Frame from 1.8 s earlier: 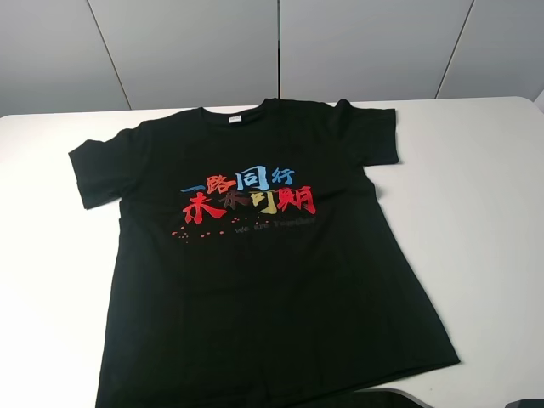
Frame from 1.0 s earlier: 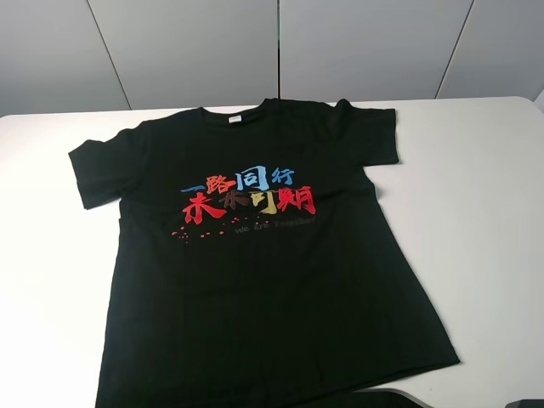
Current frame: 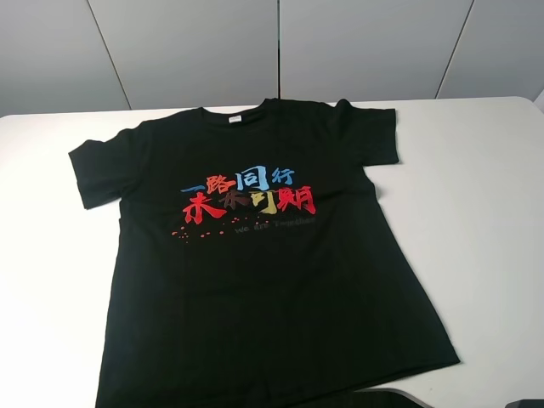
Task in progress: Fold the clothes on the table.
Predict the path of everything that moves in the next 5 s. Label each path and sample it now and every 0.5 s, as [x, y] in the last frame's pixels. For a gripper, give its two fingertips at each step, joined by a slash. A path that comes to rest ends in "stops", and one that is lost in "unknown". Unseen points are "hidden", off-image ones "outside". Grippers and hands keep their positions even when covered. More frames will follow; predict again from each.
left gripper: outside outside [0, 189]/[11, 177] [30, 201]/[58, 197] [73, 217]/[105, 215] [100, 225]/[123, 221] [104, 229]/[125, 223] [108, 234]/[129, 227] [113, 240]/[133, 232] [113, 238]/[128, 232] [113, 236]/[124, 231]
right gripper: outside outside [490, 101]/[502, 111] [435, 142]/[463, 142] [397, 181]/[431, 173] [388, 197]/[416, 187] [379, 200]/[406, 190] [374, 202]/[400, 193] [370, 205]/[394, 196] [367, 204]/[391, 196] [364, 203]/[388, 195]

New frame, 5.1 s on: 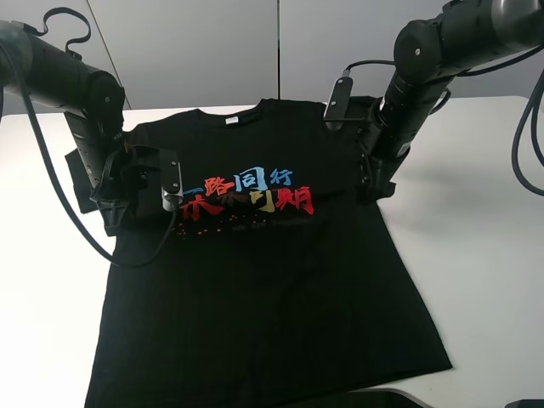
black printed T-shirt: [252, 252] [252, 251] [252, 251] [252, 251] [253, 248] [253, 245] [252, 238] [252, 208] [252, 110] [265, 47] [254, 109]
left gripper: [113, 235]/[123, 231] [113, 235]/[122, 232] [113, 235]/[122, 232] [113, 235]/[122, 232] [113, 235]/[122, 232] [114, 233]/[122, 230] [118, 225]/[125, 221] [115, 163]/[124, 160] [110, 48]/[118, 44] [110, 10]/[119, 6] [99, 84]/[108, 80]
right gripper: [363, 203]/[388, 195] [358, 215]/[381, 205] [351, 202]/[373, 192] [350, 207]/[372, 197] [356, 203]/[365, 199] [357, 197]/[364, 194] [356, 181]/[363, 179] [361, 140]/[368, 138] [385, 70]/[393, 69] outside [385, 75]/[395, 75]

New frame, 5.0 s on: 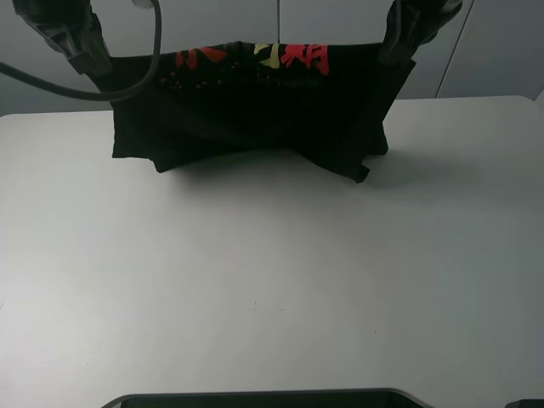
black printed T-shirt: [253, 103] [259, 178] [250, 199] [239, 200] [243, 186] [246, 172] stops
left gripper: [99, 75]/[108, 71] [99, 191]/[109, 187] [80, 233]/[91, 229] [80, 222]/[92, 217] [101, 191]/[111, 188] [121, 181]/[129, 179] [134, 184]/[142, 182] [145, 189]/[154, 185] [147, 181]/[156, 177] [141, 164]/[150, 159] [147, 172]/[161, 170]
right gripper: [385, 63]/[394, 63] [389, 208]/[398, 208] [374, 240]/[382, 239] [360, 214]/[368, 216] [356, 174]/[364, 178] [351, 162]/[360, 166] [348, 170]/[357, 174] [345, 181]/[355, 185] [345, 163]/[357, 165] [345, 121]/[362, 121] [353, 134]/[378, 134]

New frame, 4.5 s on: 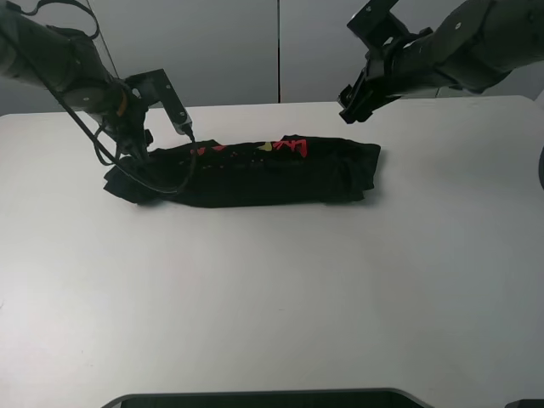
black printed T-shirt: [245, 173] [245, 173] [245, 173] [244, 172] [241, 172] [238, 171] [237, 171] [238, 170] [298, 169] [315, 163] [319, 157]
left gripper: [141, 163]/[150, 158] [147, 173]/[162, 170] [153, 182]/[174, 182] [156, 188]/[181, 189] [155, 187]/[181, 189] [155, 187]/[181, 190] [154, 187]/[180, 191] [154, 188]/[179, 194] [213, 194]/[237, 201] [241, 120]/[264, 121] [259, 39]/[282, 32]
right gripper: [345, 119]/[362, 119] [353, 135]/[379, 135] [361, 151]/[396, 150] [358, 162]/[397, 163] [340, 168]/[377, 173] [322, 174]/[358, 183] [326, 167]/[347, 179] [334, 161]/[341, 173] [388, 152]/[394, 162] [381, 124]/[387, 135] [357, 96]/[365, 108]

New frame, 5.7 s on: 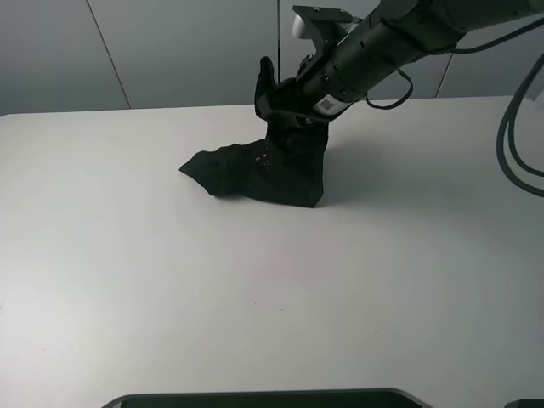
black printed T-shirt: [272, 159] [261, 163] [250, 173] [223, 181] stops
right gripper: [259, 106]/[266, 117] [226, 120]/[233, 131] [215, 156]/[222, 167] [171, 177]/[183, 189] [169, 157]/[182, 170] [181, 148]/[197, 160] [173, 167]/[193, 174] [148, 201]/[172, 201] [123, 214]/[151, 207] [169, 157]/[194, 155] [307, 95]/[334, 93]

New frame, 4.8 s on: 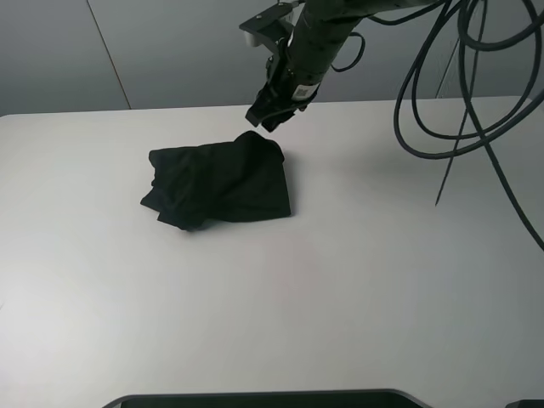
right gripper: [251, 120]/[270, 128] [387, 59]/[422, 43] outside outside outside outside outside outside outside outside outside

